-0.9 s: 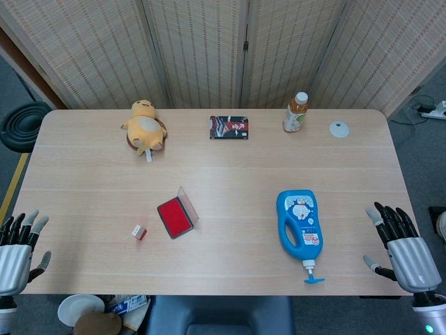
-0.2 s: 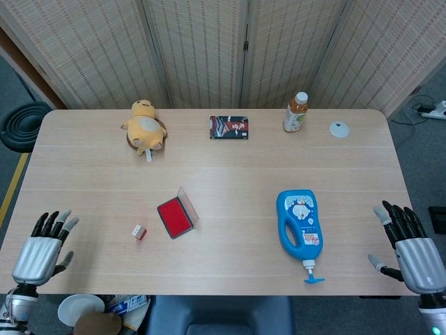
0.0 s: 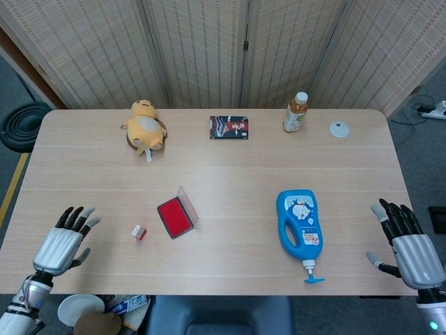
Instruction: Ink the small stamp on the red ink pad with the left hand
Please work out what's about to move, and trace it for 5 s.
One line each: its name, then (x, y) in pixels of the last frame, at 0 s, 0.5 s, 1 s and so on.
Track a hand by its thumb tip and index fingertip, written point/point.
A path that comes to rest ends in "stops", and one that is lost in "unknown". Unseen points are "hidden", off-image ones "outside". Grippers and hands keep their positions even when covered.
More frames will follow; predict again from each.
left robot hand: (88, 249)/(99, 219) (119, 251)/(134, 224) (129, 247)/(143, 223) (132, 244)/(142, 223) (133, 242)/(142, 222) (133, 240)/(141, 223) (132, 239)/(140, 223) (131, 239)/(139, 224) (129, 239)/(137, 225) (129, 233)/(136, 220) (147, 225)/(154, 213)
right robot hand: (368, 253)/(371, 205) (367, 256)/(371, 207) (370, 258)/(375, 210) (371, 258)/(376, 210) (372, 260)/(377, 210) (372, 260)/(378, 210) (373, 260)/(379, 210) (373, 260)/(379, 210) (373, 259)/(380, 210) (374, 258)/(379, 207) (377, 255)/(385, 204)

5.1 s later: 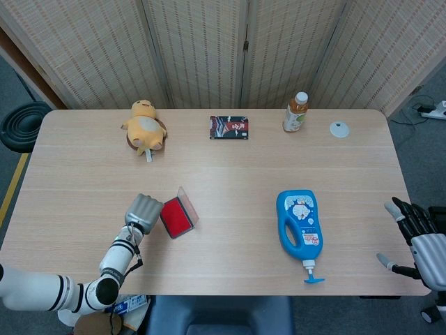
left robot hand: (151, 223)/(158, 211) (166, 222)/(173, 211) (169, 222)/(176, 211) (169, 224)/(176, 213) (170, 226)/(177, 214) (166, 227)/(173, 215) (154, 229)/(162, 216) (143, 231)/(150, 217) (140, 233)/(146, 219) (140, 234)/(148, 217) (136, 233)/(145, 208)
right robot hand: (378, 255)/(386, 204) (380, 258)/(388, 206) (382, 259)/(391, 207) (381, 261)/(390, 209) (381, 261)/(390, 209) (381, 260)/(390, 209) (378, 261)/(386, 209) (374, 262)/(379, 210) (373, 262)/(378, 210) (374, 261)/(379, 210) (376, 261)/(382, 209)

